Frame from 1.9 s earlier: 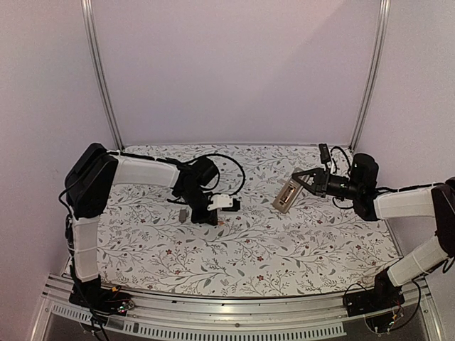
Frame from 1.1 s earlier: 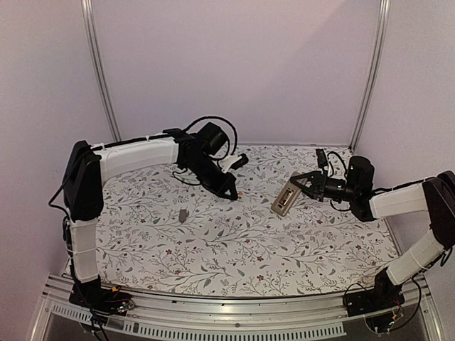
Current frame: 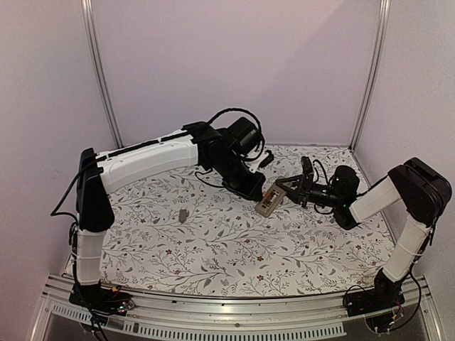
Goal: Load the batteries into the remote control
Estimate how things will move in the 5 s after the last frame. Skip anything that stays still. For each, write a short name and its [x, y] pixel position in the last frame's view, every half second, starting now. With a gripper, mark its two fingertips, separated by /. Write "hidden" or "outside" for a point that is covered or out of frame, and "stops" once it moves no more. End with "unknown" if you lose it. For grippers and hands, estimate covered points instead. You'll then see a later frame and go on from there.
white remote control: [272, 197] [270, 198] [264, 201] [261, 201] [257, 199] [256, 198] [253, 203] stops
orange battery: [262, 195] [264, 196] [263, 200] hidden hidden [253, 202] [250, 207] stops
robot's left gripper: [259, 200]/[261, 200] [261, 201]/[263, 202] [257, 203]/[260, 204] [253, 203]/[258, 205] [245, 194]/[262, 202] [225, 185]/[242, 197] [234, 197]/[245, 209] [240, 204]/[249, 214] [242, 207]/[250, 215] [245, 209]/[251, 214] [247, 211]/[251, 213]
robot's right gripper: [277, 183]/[277, 186] [276, 184]/[276, 186] [269, 187]/[269, 190] [265, 187]/[266, 190] [264, 186]/[264, 189] [261, 184]/[261, 187] [256, 188]/[255, 191] stops

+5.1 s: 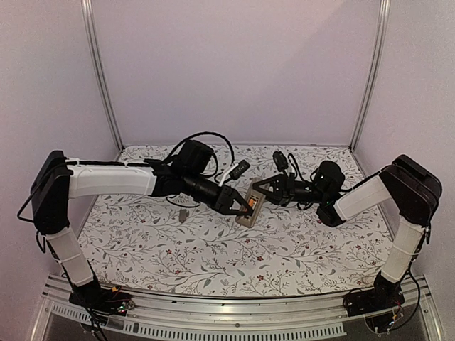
white remote control: [251, 202] [249, 202] [248, 204] [250, 202] [263, 190] [269, 194] [268, 196] [268, 198] [267, 199] [266, 202] [261, 205]
orange battery: [250, 205] [245, 210] [245, 210] [248, 208] [261, 194] [264, 200] [264, 202] [264, 203] [264, 204] [262, 206] [257, 209]
small grey battery cover: [183, 215] [183, 215] [183, 215] [183, 215] [183, 215] [183, 215] hidden hidden hidden [236, 196] [250, 217]
robot's left gripper: [248, 211]/[251, 212] [244, 202]/[252, 205] [244, 200]/[250, 204] [239, 206]/[245, 212] [189, 195]/[206, 199] [170, 213]/[186, 215] [175, 218]/[188, 220] [178, 217]/[185, 218] [184, 212]/[190, 214] [228, 201]/[234, 205] [245, 213]/[250, 218]
robot's right gripper: [253, 188]/[252, 190] [251, 188]/[250, 190] [249, 189]/[249, 191] [250, 189]/[250, 191] [267, 175]/[268, 177] [270, 181]/[272, 182] [270, 182]/[271, 183] [270, 183]/[271, 185] [268, 185]/[270, 186] [268, 189]/[270, 191] [263, 190]/[264, 192]

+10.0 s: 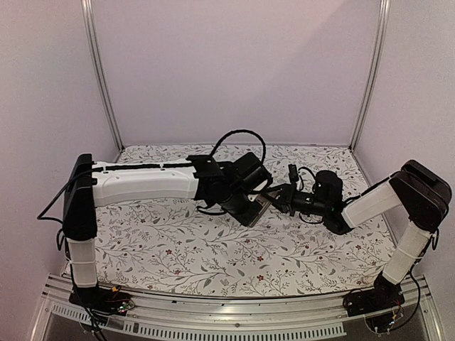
robot's left gripper: [247, 212]/[252, 216] [248, 212]/[254, 216] [250, 210]/[255, 215] [252, 207]/[257, 211] [250, 205]/[256, 209] [250, 205]/[255, 209] [249, 204]/[254, 209] [250, 205]/[256, 210] [249, 204]/[259, 213] [240, 196]/[262, 214] [234, 189]/[256, 204]

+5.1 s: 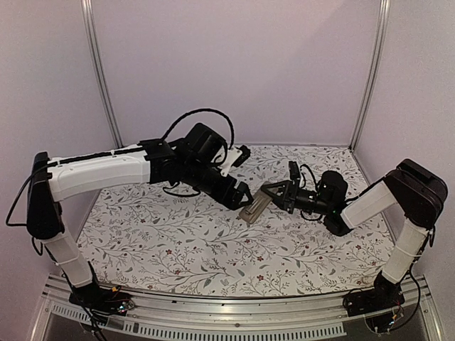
white remote control: [257, 203] [255, 200] [255, 202] [255, 203] [255, 204] [259, 198] [258, 197] [256, 195] [256, 190] [256, 184] [250, 180]
robot's left gripper: [232, 191]/[252, 203] [234, 198]/[252, 207] [234, 201]/[249, 208] [235, 205]/[248, 213] [230, 200]/[247, 213] [230, 196]/[253, 212] [242, 201]/[261, 213] [246, 206]/[256, 214] [253, 192]/[260, 200] [259, 194]/[260, 204] [248, 182]/[253, 199]
robot's right gripper: [262, 189]/[262, 192] [260, 186]/[261, 189] [260, 187]/[260, 190] [260, 188]/[260, 191] [260, 190]/[260, 192] [261, 183]/[262, 185] [256, 184]/[258, 185] [252, 181]/[258, 186] [257, 168]/[261, 163] [255, 167]/[249, 161] [246, 163]/[244, 159]

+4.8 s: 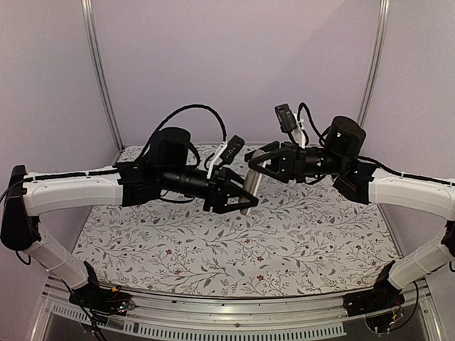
white remote control: [252, 183] [246, 176] [249, 203] [253, 213] [251, 212] [250, 211] [250, 211] [244, 214] [242, 214] stops
robot's left gripper: [255, 191]/[257, 200] [198, 155]/[217, 163] [168, 166]/[195, 165] [169, 173]/[196, 173] [170, 175]/[197, 176] [172, 176]/[199, 177] [174, 174]/[201, 175] [173, 174]/[201, 175] [177, 168]/[204, 169] [165, 146]/[192, 147] [166, 176]/[192, 178]
robot's right gripper: [250, 165]/[246, 159] [235, 158]/[242, 157] [234, 197]/[245, 192] [236, 208]/[247, 202] [230, 208]/[245, 201] [258, 190]/[273, 183] [267, 206]/[280, 196] [255, 223]/[269, 213] [251, 213]/[265, 205] [283, 153]/[305, 147] [287, 189]/[310, 185]

